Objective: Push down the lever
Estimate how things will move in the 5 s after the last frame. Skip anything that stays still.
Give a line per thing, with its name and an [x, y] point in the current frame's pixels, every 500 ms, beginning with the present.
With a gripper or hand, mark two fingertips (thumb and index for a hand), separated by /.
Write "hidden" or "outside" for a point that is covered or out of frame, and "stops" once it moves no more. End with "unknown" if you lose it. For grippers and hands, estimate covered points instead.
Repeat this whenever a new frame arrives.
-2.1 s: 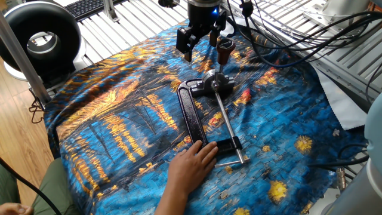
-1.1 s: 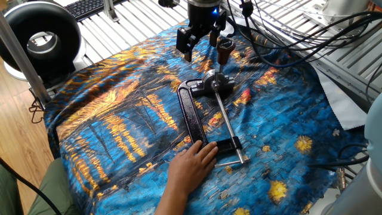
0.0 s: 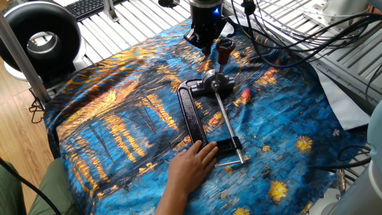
hand on the right: [184, 151]/[199, 142] [184, 151]/[199, 142] [184, 151]/[199, 142] [184, 151]/[199, 142] [184, 151]/[199, 142] [184, 151]/[199, 142] [184, 151]/[199, 142] [184, 151]/[199, 142] [185, 150]/[200, 140] [187, 146]/[204, 133] [183, 137]/[200, 126]
gripper: [207, 54]/[207, 53] [207, 55]/[207, 54] [207, 56]/[207, 55] [207, 55]/[207, 55] [205, 50]/[205, 50] [205, 46]/[205, 46] [204, 43]/[204, 43] [203, 42]/[203, 42] [210, 40]/[210, 40] [209, 44]/[209, 44] [202, 46]/[202, 46]

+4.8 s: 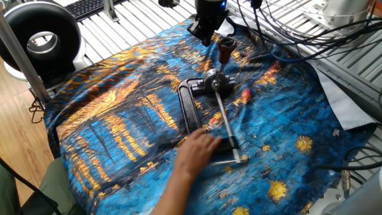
black C-clamp: [207, 121] [205, 113] [201, 112] stops
hand on the right: [184, 142]/[202, 129] [182, 131]/[198, 121] [178, 128]/[194, 119] stops
gripper: [205, 45]/[205, 45] [203, 47]/[203, 46] [206, 47]/[206, 47] [206, 47]/[206, 47] [201, 45]/[201, 44] [205, 48]/[205, 48] [210, 47]/[210, 46] [208, 43]/[208, 43] [202, 39]/[202, 39] [212, 33]/[213, 33] [218, 29]/[218, 29]

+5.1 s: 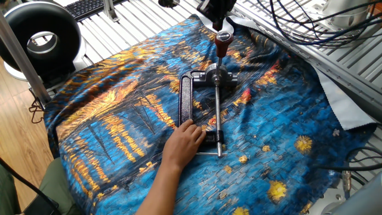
gripper: [217, 30]/[217, 29] [220, 24]/[220, 24] [230, 22]/[230, 22] [235, 25]/[235, 25] [232, 31]/[232, 31] [227, 35]/[227, 34] [222, 36]/[222, 35] [216, 34]/[216, 33] [207, 32]/[207, 31] [217, 28]/[217, 28] [221, 32]/[221, 32]

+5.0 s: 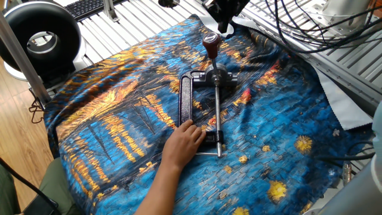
lever with red knob: [214, 64] [214, 64] [212, 64] [209, 63] [206, 63] [207, 64] [207, 64] [205, 66] stops
black smartphone: [39, 210] [39, 210] [37, 206] [30, 188] [48, 182] [66, 163] [86, 140] [93, 128] stops
hand on the left: outside outside outside [17, 184]/[51, 189] [35, 180]/[70, 186] [55, 158]/[84, 169] [76, 135]/[101, 153] [85, 122]/[107, 140] stops
hand on the right: [176, 128]/[192, 120] [147, 137]/[159, 124] [116, 143]/[123, 131] [110, 143]/[118, 137] [112, 144]/[118, 137] stops
gripper: [221, 32]/[221, 32] [221, 37]/[221, 37] [215, 39]/[215, 39] [207, 39]/[207, 39] [199, 39]/[199, 39] [191, 40]/[192, 39] [197, 34]/[197, 34] [201, 35]/[201, 35] [208, 39]/[208, 39] [210, 44]/[210, 43] [204, 45]/[205, 45]

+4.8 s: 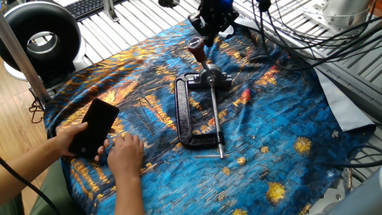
lever with red knob: [205, 66] [200, 66] [194, 67] [190, 68] [188, 69] [187, 70] stops
gripper: [208, 45]/[208, 45] [198, 46]/[199, 46] [189, 48]/[189, 48] [182, 51]/[183, 51] [178, 54]/[179, 54] [176, 57]/[176, 57] [174, 60]/[174, 60] [173, 62]/[174, 61] [177, 63]/[178, 63] [179, 68]/[179, 68] [179, 67]/[179, 67]

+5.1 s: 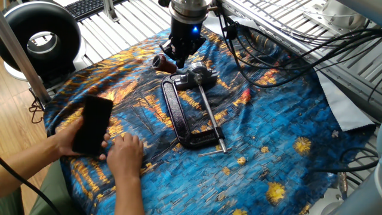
lever with red knob: [186, 72] [186, 72] [184, 73] [183, 75] [183, 77] [183, 77] [183, 77] [183, 77] [182, 78] stops
black smartphone: [93, 126] [100, 127] [111, 135] [110, 135] stops
hand on the left: [82, 119]/[107, 137] [90, 114]/[114, 139] [101, 118]/[122, 142] [100, 120]/[121, 147] [100, 121]/[119, 151] stops
hand on the right: [110, 148]/[118, 136] [102, 140]/[121, 129] [124, 129]/[131, 131] [133, 127]/[139, 127] [146, 134]/[160, 125] [155, 138]/[172, 129] stops
gripper: [179, 66]/[180, 66] [178, 65]/[179, 64] [172, 66]/[172, 66] [168, 68]/[168, 67] [162, 72]/[162, 72] [161, 75]/[161, 75] [167, 72]/[168, 71] [169, 76]/[169, 75] [168, 78]/[168, 78] [164, 81]/[165, 81] [163, 84]/[163, 84]

